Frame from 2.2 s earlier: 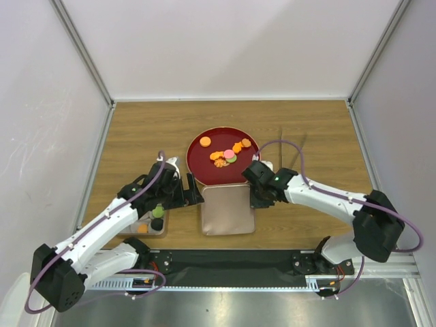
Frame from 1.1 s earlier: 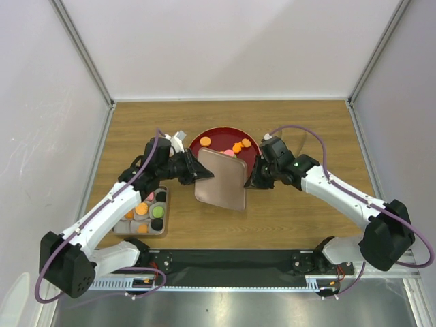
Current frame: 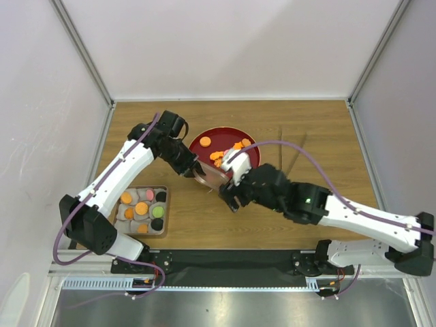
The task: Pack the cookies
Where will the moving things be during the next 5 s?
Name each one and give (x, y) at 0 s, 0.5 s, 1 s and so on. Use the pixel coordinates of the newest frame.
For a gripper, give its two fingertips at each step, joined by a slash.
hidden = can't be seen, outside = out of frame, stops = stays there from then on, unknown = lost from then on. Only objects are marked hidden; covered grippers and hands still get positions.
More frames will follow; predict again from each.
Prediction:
square rose-gold tin lid: (214, 180) (211, 183) (211, 180) (211, 177) (218, 173) (226, 174) (227, 170) (229, 169) (230, 170) stops
square tin filled with cookies: (141, 211) (141, 211) (141, 211) (141, 211) (141, 211) (141, 211) (141, 211) (145, 211) (152, 212) (166, 213) (178, 215)
robot's left gripper: (202, 176)/(204, 175) (201, 176)/(203, 174) (203, 173)/(204, 171) (201, 170)/(208, 161) (174, 164)/(188, 146) (116, 199)/(127, 179) (108, 219)/(114, 199) (114, 222)/(118, 203) (123, 228)/(126, 210) (137, 224)/(142, 206) (149, 225)/(154, 208)
robot's right gripper: (220, 193)/(232, 177) (214, 189)/(225, 175) (212, 183)/(219, 173) (212, 179)/(213, 177) (218, 175)/(219, 173) (224, 174)/(225, 173) (224, 170)/(225, 169) (227, 169)/(229, 168) (229, 170)/(230, 169) stops

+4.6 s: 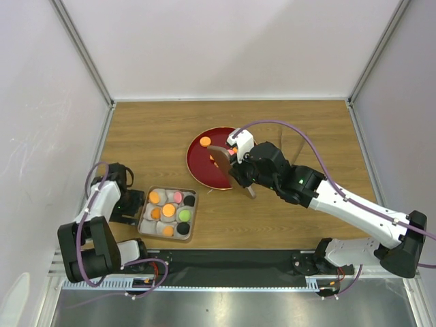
square rose-gold tin lid: (232, 171) (232, 172) (229, 169) (220, 170) (206, 184) (183, 200) (176, 205) (178, 210) (181, 212) stops
square tin filled with cookies: (168, 213) (180, 215) (186, 216) stops
robot's left gripper: (139, 224)/(144, 207) (151, 226)/(156, 208) (153, 222)/(159, 205) (135, 198)/(147, 180) (136, 178)/(154, 163) (138, 181)/(160, 170) (141, 185)/(163, 175) (144, 188)/(165, 180) (148, 190)/(169, 182) (153, 191)/(173, 183) (157, 194)/(177, 186)
robot's right gripper: (230, 170)/(231, 169) (231, 171)/(232, 170) (229, 172)/(231, 171) (225, 159)/(227, 158) (215, 177)/(216, 177) (193, 193)/(194, 193) (188, 199)/(188, 199) (189, 203)/(190, 204) (193, 204)/(194, 204) stops

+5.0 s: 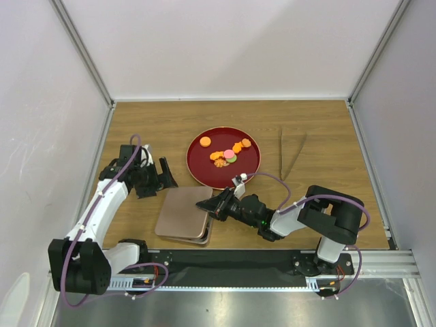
robot's left gripper: (157, 194)/(177, 186) (160, 197)/(180, 189) (161, 197)/(180, 189) (161, 198)/(180, 189) (162, 198)/(181, 190) stops
robot's right gripper: (196, 204)/(197, 205) (198, 206)/(199, 208) (201, 209)/(204, 212) (210, 211)/(214, 215) (213, 216)/(218, 220) (211, 216)/(214, 218) (211, 216)/(213, 217) (209, 208)/(212, 209) (208, 203)/(214, 205) (216, 200)/(225, 204) (211, 198)/(221, 201)

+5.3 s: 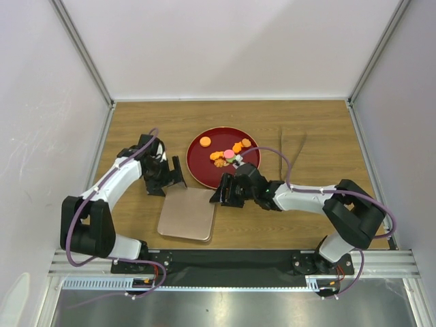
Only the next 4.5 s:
robot's left gripper: (165, 195)/(186, 187) (166, 194)/(186, 186) (166, 198)/(186, 189) (167, 199)/(187, 190) (170, 203)/(188, 191) (172, 204)/(189, 191) (172, 204)/(189, 191) (160, 202)/(179, 189) (151, 191)/(172, 178) (151, 163)/(174, 155)
robot's right gripper: (211, 200)/(221, 203) (212, 200)/(221, 202) (212, 201)/(220, 203) (213, 202)/(219, 204) (215, 204)/(223, 205) (212, 222)/(222, 219) (213, 233)/(221, 229) (205, 235)/(214, 230) (210, 227)/(221, 222) (234, 146)/(253, 146)

